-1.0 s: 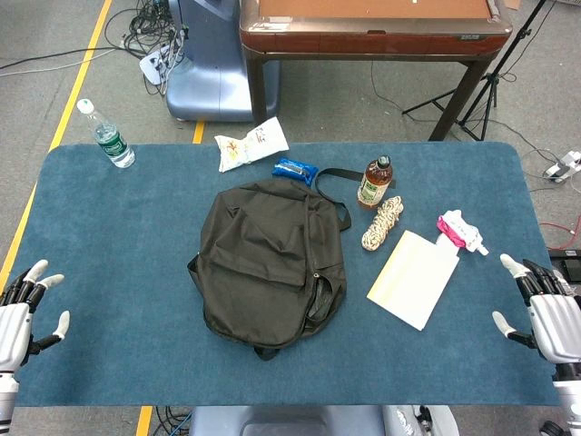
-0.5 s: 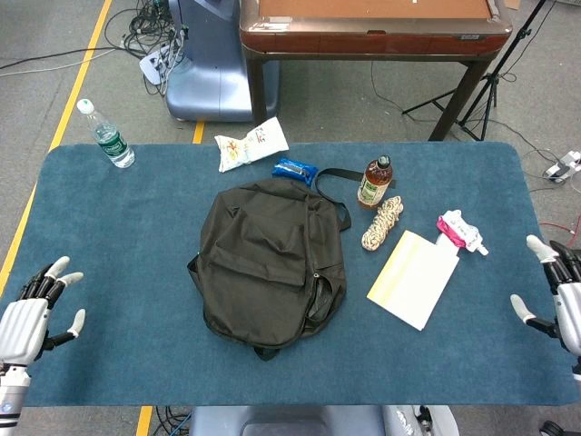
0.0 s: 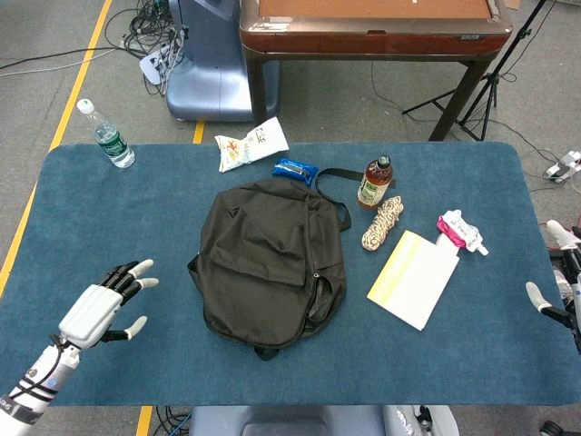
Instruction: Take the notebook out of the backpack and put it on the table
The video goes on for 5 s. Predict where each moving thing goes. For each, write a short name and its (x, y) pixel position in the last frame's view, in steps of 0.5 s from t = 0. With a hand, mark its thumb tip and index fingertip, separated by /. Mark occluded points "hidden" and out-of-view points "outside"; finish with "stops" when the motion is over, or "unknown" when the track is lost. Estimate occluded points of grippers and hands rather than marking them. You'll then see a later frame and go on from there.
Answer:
left robot hand: (145, 318)/(157, 282) (199, 317)/(221, 273) (216, 323)/(247, 284) (226, 317)/(251, 285) (238, 292)/(248, 270) (240, 259)/(240, 241) (229, 237)/(226, 219) (223, 236)/(219, 219) (225, 238)/(220, 221) (224, 237)/(220, 221) (219, 234)/(213, 219)
right robot hand: (528, 283)/(548, 222) (535, 289)/(556, 227) (542, 295)/(566, 234) (548, 300)/(575, 239) (541, 303)/(564, 242) (485, 313)/(486, 254) (379, 341)/(350, 295) (317, 338)/(289, 302) (314, 323)/(292, 289) (317, 314)/(298, 283) (305, 312)/(285, 281)

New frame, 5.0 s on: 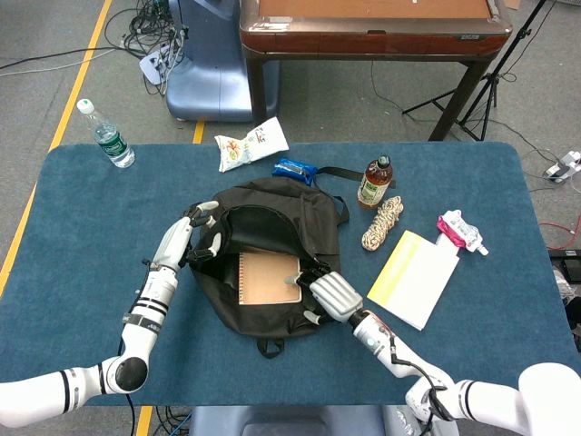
brown spiral notebook: (270, 267) (270, 267) (270, 267) (268, 266) (264, 262) (262, 257) (267, 257) (268, 263) (292, 272) (326, 276) (340, 273)
left robot hand: (219, 234)/(213, 219) (216, 233)/(211, 218) (209, 230)/(202, 215) (207, 231)/(201, 217) (202, 231)/(195, 218) (202, 231)/(194, 218) (197, 228)/(190, 214) (181, 228)/(187, 216) (185, 234)/(198, 226) (184, 251)/(192, 227) (173, 263)/(173, 226)
right robot hand: (305, 312)/(285, 281) (293, 311)/(275, 273) (286, 309)/(268, 271) (281, 309)/(263, 272) (278, 303)/(264, 273) (276, 284)/(267, 272) (276, 274)/(270, 267) (277, 276)/(270, 264) (308, 273)/(295, 264) (346, 268)/(331, 259) (356, 256)/(344, 245)

